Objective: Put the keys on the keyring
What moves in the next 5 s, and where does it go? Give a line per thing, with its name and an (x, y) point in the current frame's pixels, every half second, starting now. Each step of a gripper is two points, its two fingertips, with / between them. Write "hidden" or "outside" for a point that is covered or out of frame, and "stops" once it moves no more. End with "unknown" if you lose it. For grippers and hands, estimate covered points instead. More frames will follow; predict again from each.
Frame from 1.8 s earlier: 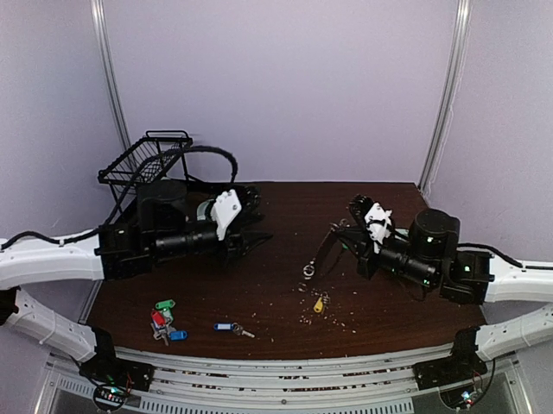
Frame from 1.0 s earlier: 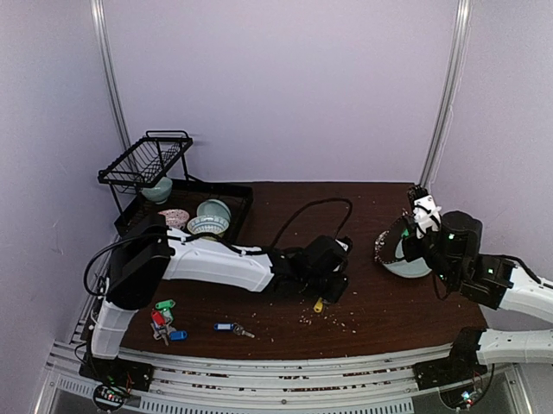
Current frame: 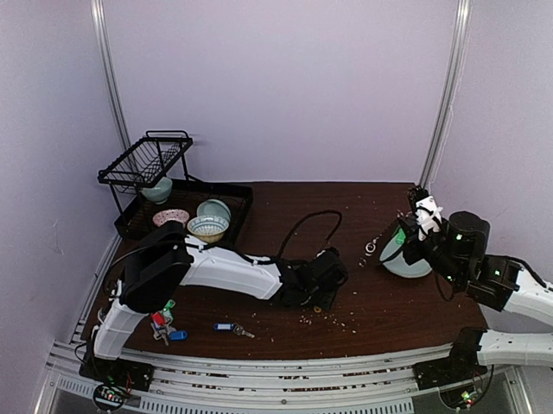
large metal keyring with red and green tags: (384, 242) (388, 241) (379, 241) (376, 242) (383, 243) (379, 245) (378, 246) (372, 250) (332, 282) (299, 289) (304, 289)
key with yellow tag: (319, 306) (325, 310) (323, 307) (324, 307) (324, 307) (324, 307) (323, 307) (316, 296) (304, 245) (285, 234) (272, 232)
left gripper: (314, 307)/(328, 310) (318, 311)/(324, 310) (309, 294)/(311, 292) (315, 306)/(319, 302) (315, 305)/(319, 302) (318, 302)/(321, 299) (317, 304)/(320, 300) (310, 291)/(313, 289) (298, 237)/(298, 239) (280, 225)/(280, 228) (274, 224)/(274, 227)
right gripper: (398, 218)/(398, 222) (395, 218)/(395, 222) (391, 221)/(391, 224) (391, 222)/(391, 225) (391, 222)/(391, 225) (389, 222)/(389, 225) (388, 224)/(388, 227) (380, 230)/(380, 233) (343, 259)/(343, 263) (308, 256)/(309, 260) (311, 256)/(311, 260)

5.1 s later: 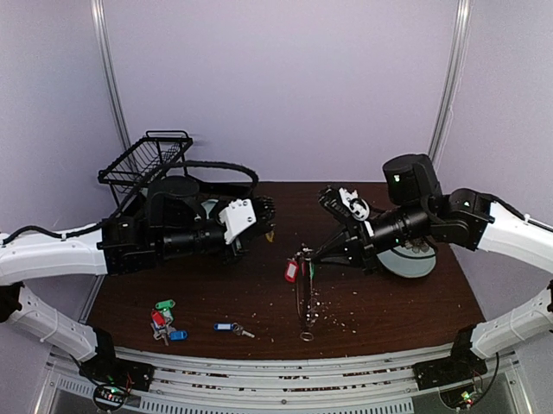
large metal keyring with red and green tags: (305, 289) (293, 282) (293, 277) (291, 276) (287, 274) (285, 271) (288, 270) (287, 267) (278, 255) (274, 250) (276, 246)
key with yellow tag: (270, 232) (276, 244) (277, 248) (277, 248) (276, 248) (276, 247) (276, 247) (275, 247) (271, 237) (268, 234) (270, 229)
left gripper: (273, 224)/(273, 227) (278, 236)/(278, 238) (280, 239)/(280, 241) (280, 239)/(280, 241) (280, 239)/(280, 241) (280, 238)/(280, 240) (280, 237)/(280, 240) (279, 236)/(279, 239) (274, 228)/(274, 232) (265, 229)/(265, 256) (261, 224)/(261, 227)
right gripper: (311, 256)/(312, 260) (299, 250)/(300, 254) (292, 245)/(293, 249) (289, 241)/(290, 245) (289, 242)/(290, 245) (288, 243)/(289, 246) (287, 240)/(288, 243) (286, 235)/(287, 239) (277, 227)/(277, 230) (275, 223)/(275, 227) (276, 218)/(276, 222)

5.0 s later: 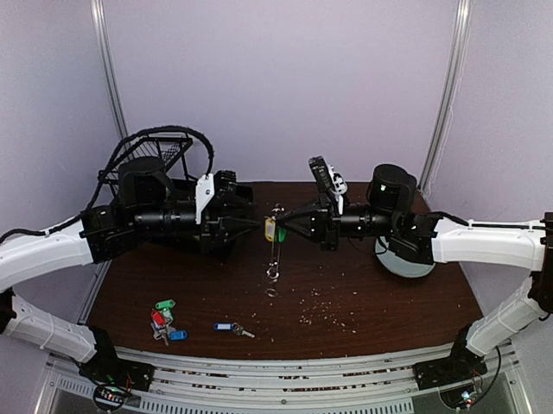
large metal keyring with red and green tags: (276, 246) (276, 247) (276, 250) (269, 251) (266, 252) (269, 253) (269, 249) (265, 240) (269, 241) (259, 234) (261, 237)
key with yellow tag: (270, 229) (271, 230) (270, 233) (262, 236) (257, 237) (255, 236) (256, 230) (261, 220) (259, 217) (253, 214) (253, 222)
left gripper: (261, 223)/(261, 226) (270, 218)/(270, 222) (272, 220)/(272, 223) (267, 222)/(267, 225) (263, 224)/(263, 226) (261, 223)/(261, 226) (260, 221)/(260, 224) (260, 218)/(260, 223) (259, 219)/(259, 224) (252, 211)/(251, 223) (251, 209)/(251, 213)
right gripper: (276, 218)/(276, 222) (276, 218)/(276, 222) (276, 222)/(276, 225) (279, 211)/(277, 221) (274, 212)/(272, 222) (264, 220)/(264, 225) (264, 216)/(264, 219) (266, 206)/(266, 210) (263, 205)/(263, 209) (260, 200)/(260, 203) (257, 205)/(257, 208)

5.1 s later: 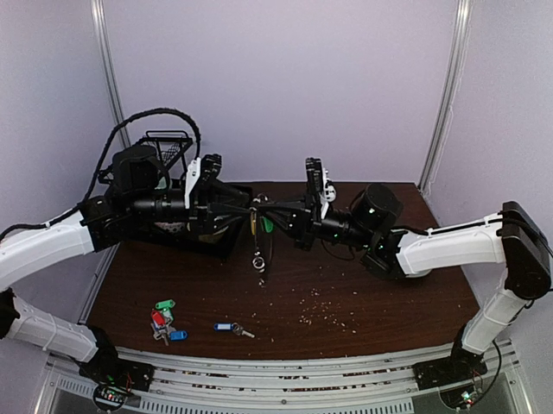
large metal keyring with red and green tags: (262, 237) (264, 241) (258, 242) (255, 242) (255, 241) (255, 242) (253, 242) (251, 242) (250, 242) (251, 239) (252, 231)
key with yellow tag: (253, 223) (251, 227) (251, 221) (247, 220) (244, 220) (243, 222) (242, 224) (242, 224) (241, 225) (244, 223) (246, 215)
right gripper: (257, 205)/(257, 209) (256, 210)/(256, 213) (257, 209)/(257, 212) (264, 194)/(262, 203) (259, 187)/(258, 201) (245, 194)/(249, 207) (246, 200)/(248, 210) (246, 204)/(248, 212) (245, 205)/(247, 212) (247, 205)/(248, 210) (251, 199)/(251, 202)

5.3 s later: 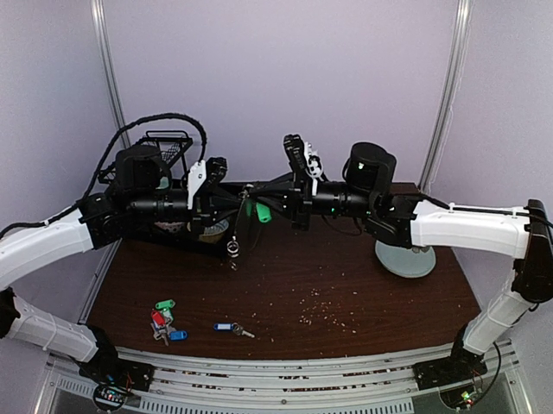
key with yellow tag: (244, 207) (243, 208) (243, 211) (241, 214) (241, 212) (240, 216) stops
left gripper: (243, 202)/(243, 206) (233, 185)/(236, 197) (240, 194)/(241, 200) (244, 197)/(244, 200) (244, 197)/(244, 200) (243, 200)/(243, 204) stops
right gripper: (249, 191)/(249, 194) (247, 191)/(247, 195) (247, 194)/(247, 198) (247, 195)/(247, 198) (247, 195)/(247, 199) (245, 199)/(245, 202) (245, 200)/(245, 204) (247, 204)/(247, 207) (248, 205)/(248, 209) (251, 182)/(250, 194) (246, 188)/(247, 201)

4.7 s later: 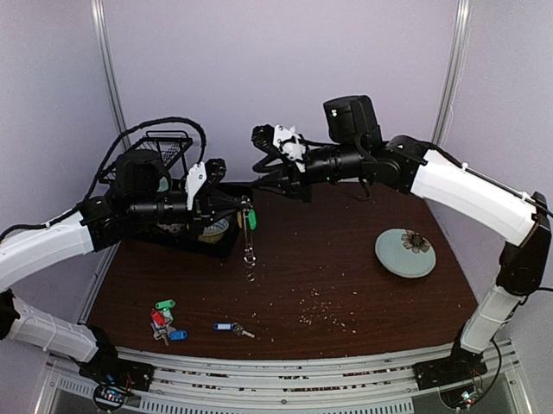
large metal keyring with red and green tags: (249, 235) (247, 235) (248, 235) (250, 232) (253, 227) (254, 224) (260, 221) (271, 216) (265, 212) (254, 222) (261, 235)
key with yellow tag: (241, 217) (240, 220) (240, 220) (241, 215) (243, 206) (243, 201) (246, 199) (250, 197) (254, 193) (254, 198) (251, 210)
right gripper: (253, 168)/(251, 185) (241, 200)/(245, 211) (245, 201)/(247, 208) (247, 198)/(248, 202) (248, 190)/(248, 194) (245, 187)/(245, 191) (246, 181)/(246, 184) (247, 177)/(247, 180) (255, 179)/(255, 182) (262, 188)/(262, 191) (260, 198)/(260, 201)

